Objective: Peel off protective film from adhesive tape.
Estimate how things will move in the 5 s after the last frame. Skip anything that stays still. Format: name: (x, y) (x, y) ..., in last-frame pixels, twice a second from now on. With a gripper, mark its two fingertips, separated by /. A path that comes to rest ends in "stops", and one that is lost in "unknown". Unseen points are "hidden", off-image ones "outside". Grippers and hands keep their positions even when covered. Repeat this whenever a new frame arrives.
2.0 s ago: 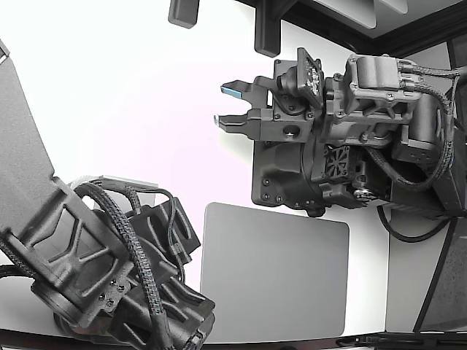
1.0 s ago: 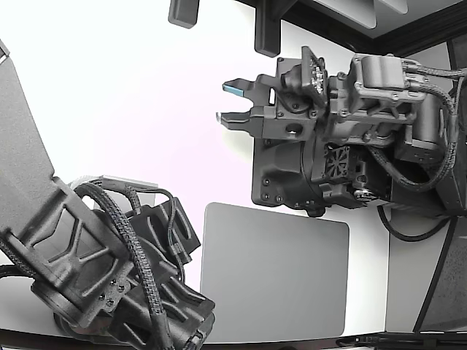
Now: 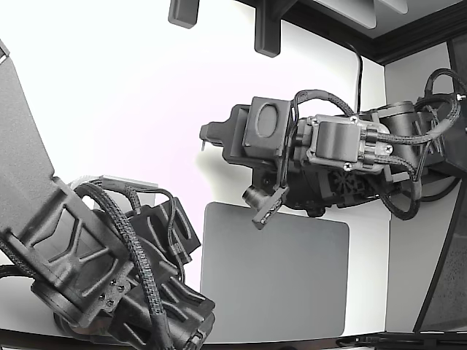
right gripper: (201, 133)/(203, 139) (188, 147)/(191, 152) (178, 152)/(182, 158) (172, 165)/(176, 171) (169, 171)/(172, 177) (167, 173)/(170, 180) (166, 174)/(170, 181) stops

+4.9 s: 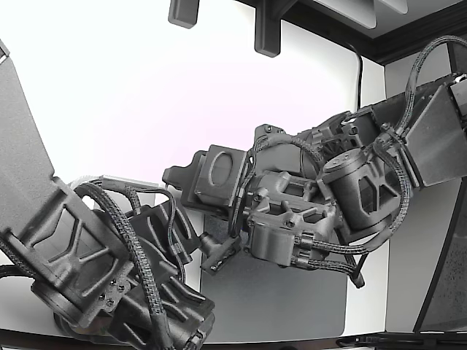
right gripper: (163, 176)/(167, 182) (162, 177)/(167, 183) (162, 178)/(167, 184) (162, 179)/(166, 185) (160, 179)/(165, 185) (163, 181)/(168, 187) (166, 182)/(169, 188) (166, 185)/(169, 191) stops

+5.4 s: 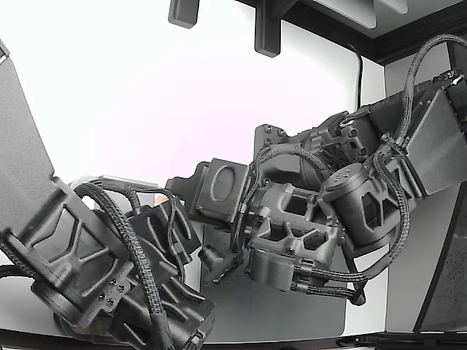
right gripper: (166, 186)/(170, 192) (166, 186)/(170, 192) (166, 188)/(169, 194) (163, 191)/(167, 197) (161, 192)/(166, 198) (163, 192)/(167, 199) (166, 193)/(170, 199) (162, 193)/(166, 199) (165, 191)/(169, 198) (169, 191)/(172, 197) (184, 166)/(187, 178)

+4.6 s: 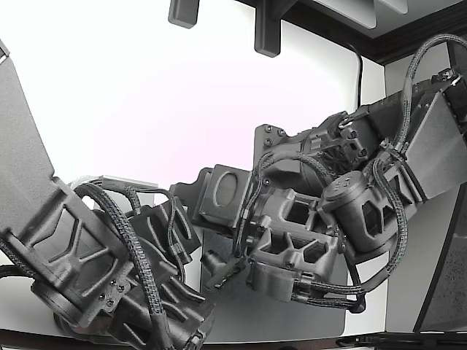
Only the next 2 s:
right gripper: (169, 191)/(173, 198) (188, 159)/(190, 174) (201, 135)/(202, 155) (210, 115)/(209, 140) (219, 96)/(217, 125)

